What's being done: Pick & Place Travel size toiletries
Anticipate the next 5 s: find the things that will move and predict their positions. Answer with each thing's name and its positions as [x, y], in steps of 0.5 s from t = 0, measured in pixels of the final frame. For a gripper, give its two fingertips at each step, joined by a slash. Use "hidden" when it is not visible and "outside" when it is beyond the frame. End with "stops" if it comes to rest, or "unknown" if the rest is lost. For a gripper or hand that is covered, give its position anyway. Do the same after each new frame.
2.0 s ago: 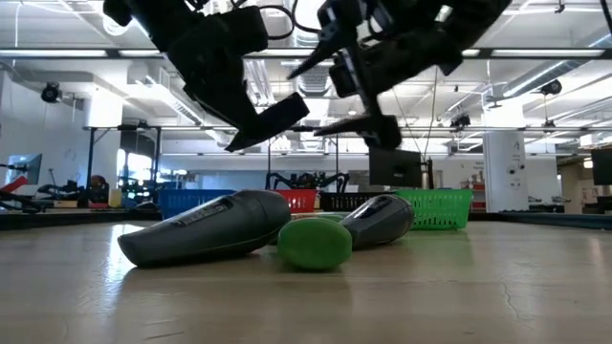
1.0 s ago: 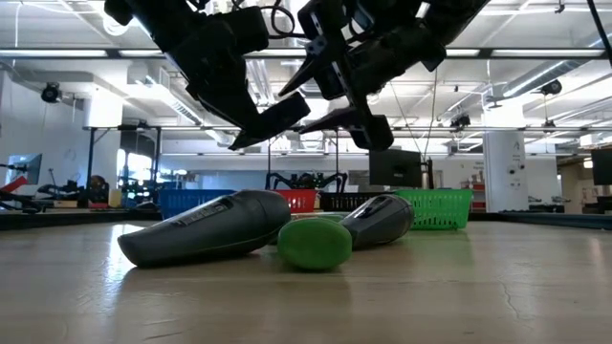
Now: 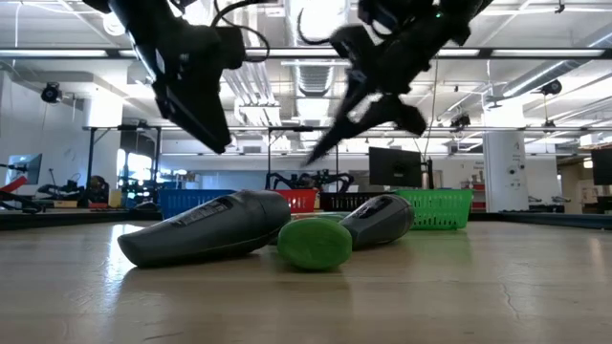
dark toiletry tube: [331, 140] [364, 165] [365, 201] stops
dark razor: hidden hidden hidden hidden hidden hidden [256, 149] [284, 106] [287, 103] [289, 101] [308, 99]
robot's left gripper: [224, 148]/[230, 141] [222, 147]/[230, 142] [212, 154]/[211, 144] [253, 187]/[243, 188] [257, 234]/[251, 242] [251, 238]/[250, 239] [254, 152]/[254, 151] [278, 108]/[278, 108] [286, 96]/[287, 96] stops
robot's right gripper: [336, 126]/[347, 137] [368, 157]/[379, 159] [364, 169]/[383, 170] [381, 143]/[400, 144] [383, 145]/[402, 146] [385, 142]/[400, 144] [368, 99]/[381, 124] [328, 76]/[351, 114] [311, 79]/[328, 110] [311, 83]/[319, 98] [314, 88]/[316, 93]

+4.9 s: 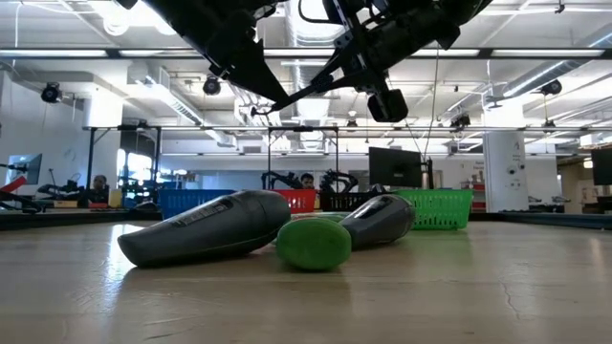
dark razor: [292, 98] [374, 99] [408, 135] [426, 170] hidden hidden hidden hidden hidden hidden hidden
dark gray bottle: [206, 228] [206, 228] [206, 228] [206, 228] [206, 228] [206, 228] [205, 228] [211, 221] [231, 203] [250, 185] [263, 177]
robot's left gripper: [286, 97]/[286, 97] [286, 74]/[296, 66] [264, 75]/[278, 70] [262, 88]/[273, 89] [245, 131]/[225, 122] [226, 176]/[226, 156] [238, 195]/[265, 188] [212, 261]/[228, 280] [235, 168]/[231, 175] [263, 157]/[284, 151] [251, 181]/[280, 174]
robot's right gripper: [313, 88]/[316, 92] [343, 102]/[346, 106] [436, 124]/[441, 126] [431, 157]/[438, 161] [410, 165]/[434, 170] [431, 137]/[452, 132] [463, 131]/[483, 130] [470, 130]/[486, 129] [449, 123]/[463, 130] [439, 121]/[459, 130] [434, 117]/[438, 129]

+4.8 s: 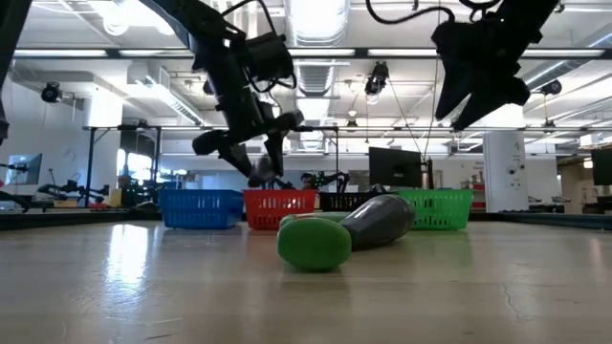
dark gray bottle: [262, 174] [265, 181] [267, 187] [269, 191] [269, 191] [268, 191] [266, 191] [266, 191] hidden [266, 191] [266, 191]
dark gray bottle: [373, 224] [375, 224] [377, 224] [364, 187] [327, 137] [299, 164] [291, 197] stops
green bottle: [314, 243] [317, 243] [320, 243] [318, 242] [311, 239] [307, 238] [307, 238] [307, 238] [298, 238] [249, 208] [201, 118]
robot's left gripper: [255, 178]/[279, 172] [264, 156]/[292, 145] [251, 105]/[274, 79] [222, 97]/[244, 68] [178, 113]/[196, 96] [181, 132]/[196, 114] [229, 117]/[207, 83] [299, 203]/[280, 186] [297, 269]/[282, 284] [234, 224]/[224, 227] [191, 132]/[207, 123]
robot's right gripper: [439, 119]/[457, 131] [429, 141]/[405, 145] [417, 202]/[370, 195] [429, 233]/[393, 233] [314, 130]/[331, 148] [285, 151]/[308, 168] [295, 134]/[326, 156] [400, 113]/[420, 125] [460, 118]/[477, 131] [451, 114]/[469, 126] [405, 106]/[428, 119]

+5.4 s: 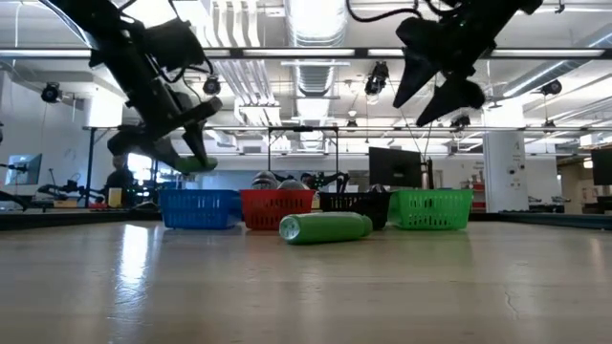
green bottle: [325, 227] [325, 227] [327, 228] [330, 217] [319, 160] [307, 102] [309, 83] [272, 83] [191, 96] hidden hidden
robot's left gripper: [187, 167]/[204, 160] [189, 168]/[214, 157] [200, 109]/[216, 86] [189, 100]/[203, 72] [192, 101]/[172, 82] [279, 100]/[269, 111] [311, 80]/[307, 90] [290, 90]/[289, 95] [184, 118]/[195, 116] [195, 167]/[217, 161] [196, 129]/[221, 115]
robot's right gripper: [396, 108]/[418, 126] [393, 154]/[385, 163] [356, 216]/[330, 208] [364, 254]/[337, 247] [336, 161]/[332, 173] [320, 96]/[317, 119] [322, 77]/[317, 102] [324, 73]/[318, 110] [335, 75]/[350, 94] [352, 112]/[352, 129] [321, 187]/[294, 174]

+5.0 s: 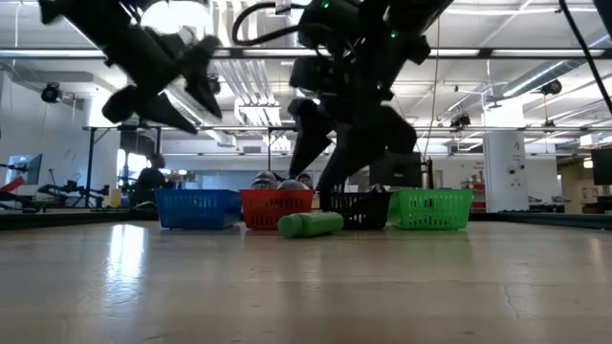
green bottle: [311, 225] [312, 209] [307, 180] [279, 109] [280, 98] [286, 165] [387, 234] [586, 255] [600, 270] [430, 234] [311, 156]
robot's left gripper: [196, 129]/[221, 115] [189, 91]/[208, 70] [189, 95]/[182, 84] [251, 103]/[240, 122] [274, 98]/[269, 113] [267, 88]/[266, 93] [245, 120]/[244, 122] [216, 137]/[210, 137] [217, 137]/[212, 136] [213, 124]/[202, 118] [240, 98]/[229, 104]
robot's right gripper: [321, 187]/[294, 174] [334, 244]/[307, 233] [315, 179]/[308, 184] [279, 104]/[274, 120] [283, 68]/[276, 92] [288, 51]/[278, 92] [318, 108]/[298, 143] [513, 178]/[430, 203] outside/[523, 232] [521, 270]/[463, 263] [334, 154]/[325, 172]

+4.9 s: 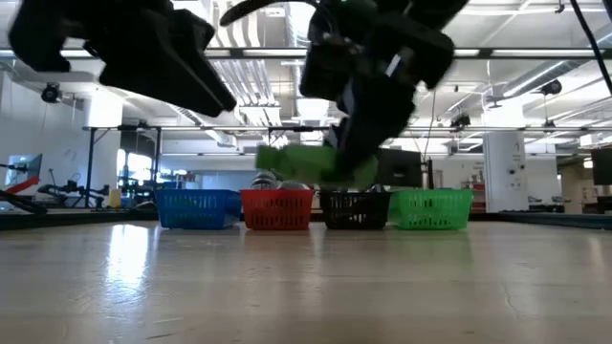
green bottle: [318, 165] [286, 118] [275, 98] [277, 90] [251, 115] [225, 141] [199, 166] [200, 179] [200, 192] [201, 200] [201, 200]
robot's left gripper: [233, 102]/[222, 105] [252, 100]/[242, 110] [268, 94]/[258, 109] [274, 90]/[269, 101] [268, 97]/[264, 106] [176, 120]/[186, 121] [205, 165]/[216, 164] [196, 190]/[212, 187] [212, 167]/[235, 162] [244, 105]/[263, 90] [240, 68]/[254, 46]
robot's right gripper: [347, 175]/[337, 189] [300, 119]/[296, 140] [287, 101]/[283, 124] [286, 87]/[283, 112] [293, 73]/[289, 123] [326, 83]/[331, 113] [344, 104]/[355, 132] [358, 124]/[371, 148] [362, 112]/[372, 138] [397, 53]/[396, 85] outside/[446, 19]

